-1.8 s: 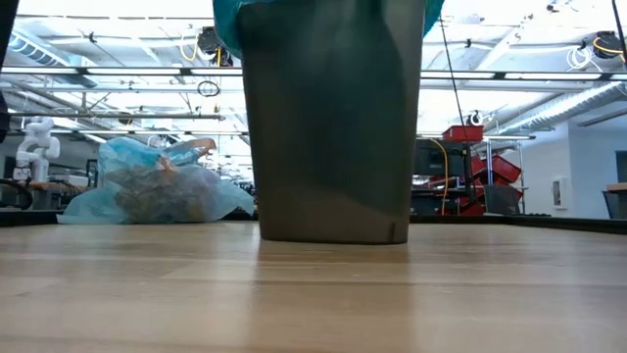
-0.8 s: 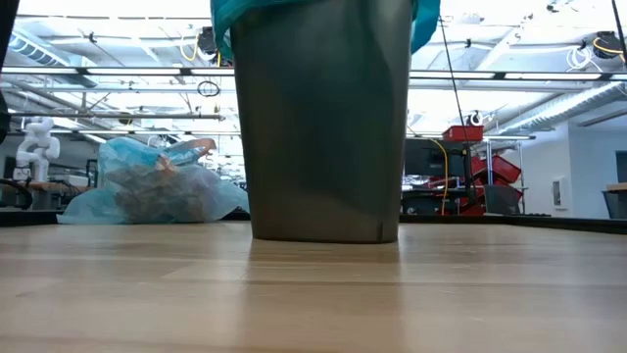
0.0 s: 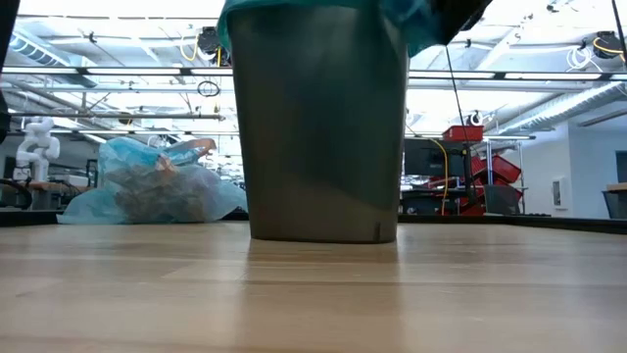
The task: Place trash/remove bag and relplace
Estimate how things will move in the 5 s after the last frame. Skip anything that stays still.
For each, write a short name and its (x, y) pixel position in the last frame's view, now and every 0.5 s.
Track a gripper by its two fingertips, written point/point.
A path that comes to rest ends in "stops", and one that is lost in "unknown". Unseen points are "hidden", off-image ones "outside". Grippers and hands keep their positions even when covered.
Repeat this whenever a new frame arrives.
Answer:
dark gray trash bin: (319, 114) (319, 114) (319, 114) (319, 114) (307, 109) (284, 104) (267, 109) (251, 114) (245, 116) (251, 114) (261, 111)
empty teal liner bag: (326, 67) (329, 67) (331, 67) (331, 69) (325, 70) (310, 69) (289, 72) (268, 74) (260, 75) (266, 72) (277, 68)
right black gripper: (410, 47)/(402, 34) (416, 25)/(410, 17) (418, 12)/(413, 7) (403, 37)/(398, 31) (392, 65)/(387, 60) (384, 78)/(379, 73) outside outside (328, 31)/(318, 22) (340, 38)/(330, 28) (359, 49)/(349, 39)

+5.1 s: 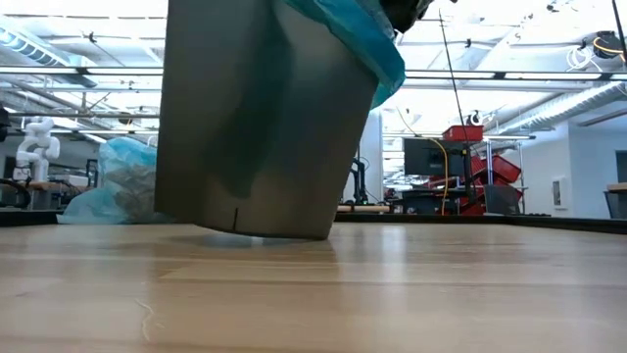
dark gray trash bin: (263, 111) (268, 117) (269, 118) (268, 118) (268, 118) (270, 118) (270, 113) (290, 120) stops
left black gripper: outside outside outside outside outside (154, 25)/(159, 20) (180, 44)/(185, 39) (196, 29)/(201, 24) outside outside (135, 21)/(143, 17)

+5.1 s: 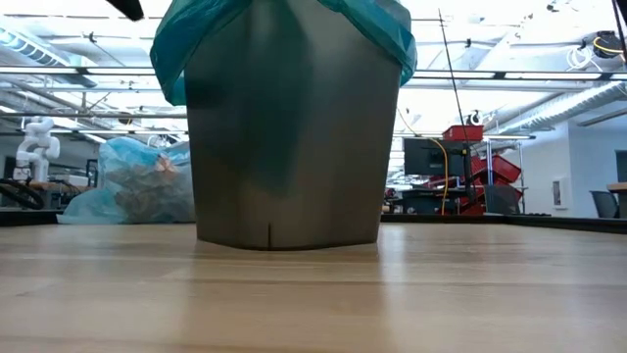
dark gray trash bin: (290, 120) (326, 120) (355, 121) (358, 121) (360, 121) (360, 121) (360, 121) (361, 120) (366, 117) (371, 121) (376, 124)
empty teal liner bag: (276, 71) (314, 71) (345, 71) (348, 71) (350, 71) (350, 71) (350, 71) (352, 70) (361, 69) (365, 73) (370, 76)
left black gripper: (135, 21)/(143, 17) (203, 48)/(209, 43) (259, 71)/(264, 64) (267, 70)/(272, 63) (269, 69)/(274, 62) (267, 65)/(272, 58) (257, 51)/(265, 41) outside outside outside outside

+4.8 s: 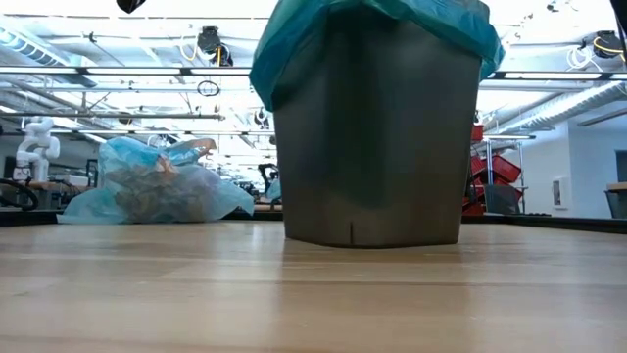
left black gripper: outside outside outside outside outside outside outside outside outside (286, 6)/(291, 1) (286, 31)/(290, 26)
right black gripper: outside outside outside outside outside outside outside (456, 20)/(450, 15) outside (458, 37)/(452, 31) (454, 32)/(448, 26)

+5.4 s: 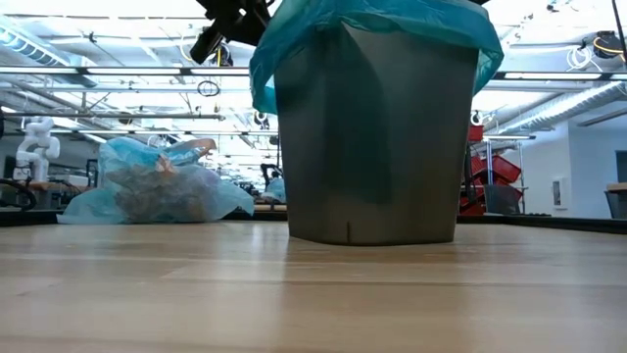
dark gray trash bin: (375, 124) (374, 121) (396, 107) (410, 113) (420, 124) (419, 126) (406, 124) (392, 121) (379, 120) (373, 119) (370, 119)
empty teal liner bag: (369, 76) (369, 74) (378, 69) (395, 77) (413, 87) (414, 88) (402, 82) (389, 78) (376, 75) (369, 73) (362, 73)
left black gripper: (286, 51)/(290, 45) (288, 57)/(291, 51) (284, 68)/(289, 62) (288, 59)/(293, 53) (293, 45)/(298, 38) (296, 33)/(301, 26) (292, 23)/(297, 15) (283, 19)/(288, 12) (274, 23)/(279, 15) stops
right black gripper: (451, 27)/(445, 22) (458, 25)/(453, 20) outside outside (456, 44)/(450, 39) (458, 73)/(452, 68) (450, 109)/(444, 104) (453, 118)/(448, 113) (466, 110)/(460, 106) (474, 145)/(468, 141) (498, 182)/(491, 180)

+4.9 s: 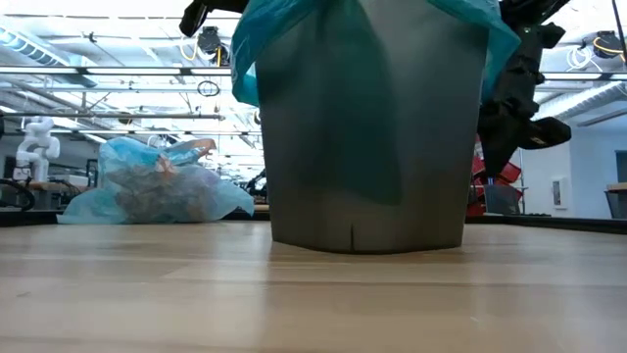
dark gray trash bin: (370, 119) (370, 119) (370, 119) (370, 119) (371, 119) (372, 118) (374, 118) (374, 118) (374, 118) (366, 118) (325, 119)
empty teal liner bag: (362, 73) (362, 73) (362, 73) (362, 73) (363, 72) (365, 72) (367, 71) (368, 71) (368, 71) (362, 73) (332, 82)
left black gripper: (272, 20)/(277, 12) (272, 19)/(277, 11) (271, 18)/(276, 10) (270, 18)/(275, 10) (266, 18)/(271, 10) (254, 12)/(259, 6) (243, 7)/(247, 2) outside outside outside outside
right black gripper: (495, 178)/(488, 176) (495, 162)/(489, 159) (470, 90)/(463, 86) (473, 84)/(466, 80) (475, 78)/(468, 75) outside outside outside outside outside outside

